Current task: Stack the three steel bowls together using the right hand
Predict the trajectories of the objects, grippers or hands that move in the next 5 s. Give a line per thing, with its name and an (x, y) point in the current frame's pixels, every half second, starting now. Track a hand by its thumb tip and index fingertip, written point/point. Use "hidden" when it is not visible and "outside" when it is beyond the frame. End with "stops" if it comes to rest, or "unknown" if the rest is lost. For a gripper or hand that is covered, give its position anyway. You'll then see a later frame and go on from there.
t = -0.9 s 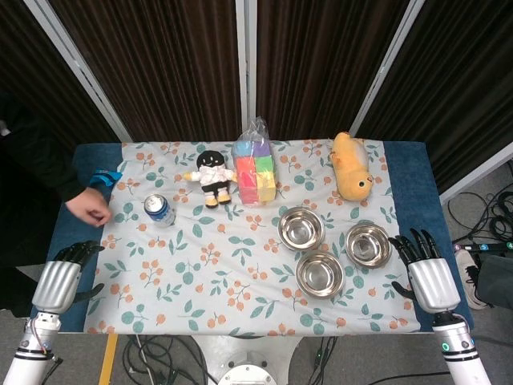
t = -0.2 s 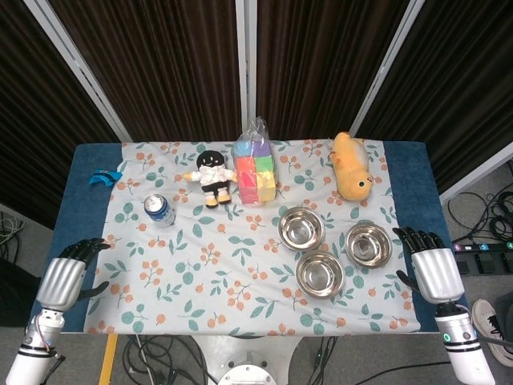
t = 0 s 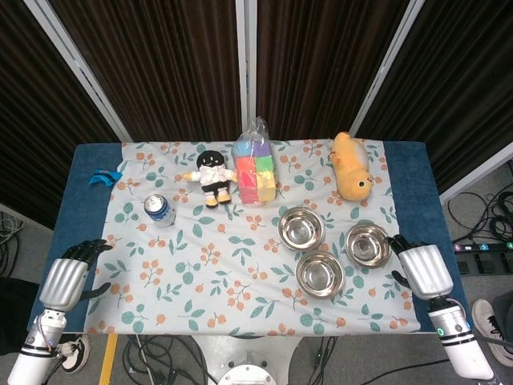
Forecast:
steel bowl: (368, 245) (368, 245) (368, 245) (369, 242) (367, 237) (334, 225) (312, 227) (299, 229) stops
left robot hand: (111, 284)/(113, 247) (111, 286)/(113, 249) (111, 286)/(114, 249) (112, 286)/(114, 249) (112, 285)/(114, 249) (109, 282)/(111, 245) (105, 280)/(106, 243) stops
right robot hand: (393, 272)/(386, 239) (387, 269)/(377, 243) (374, 267)/(366, 247) (369, 264)/(362, 248) (362, 260)/(354, 243) (331, 249)/(322, 232) (316, 246)/(306, 228) (309, 245)/(300, 221) (334, 277)/(325, 255) (332, 294)/(322, 277) (324, 294)/(315, 277)

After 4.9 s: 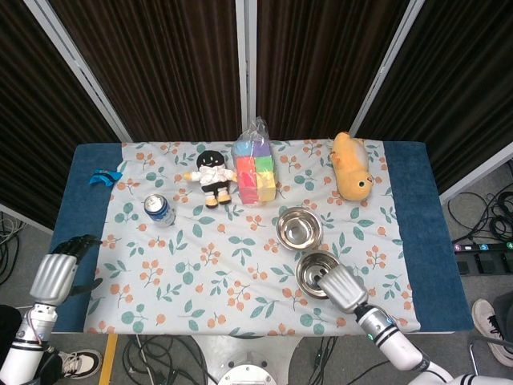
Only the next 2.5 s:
steel bowl: (318, 274) (321, 272) (319, 261) (306, 241) (296, 226) (297, 226)
right robot hand: (325, 294)/(315, 278) (322, 291)/(313, 273) (320, 285)/(312, 265) (309, 261)/(299, 242) (308, 243)/(296, 220) (341, 245)/(321, 209)
human hand: outside outside outside outside (21, 199)/(18, 210) (22, 227)/(17, 239)

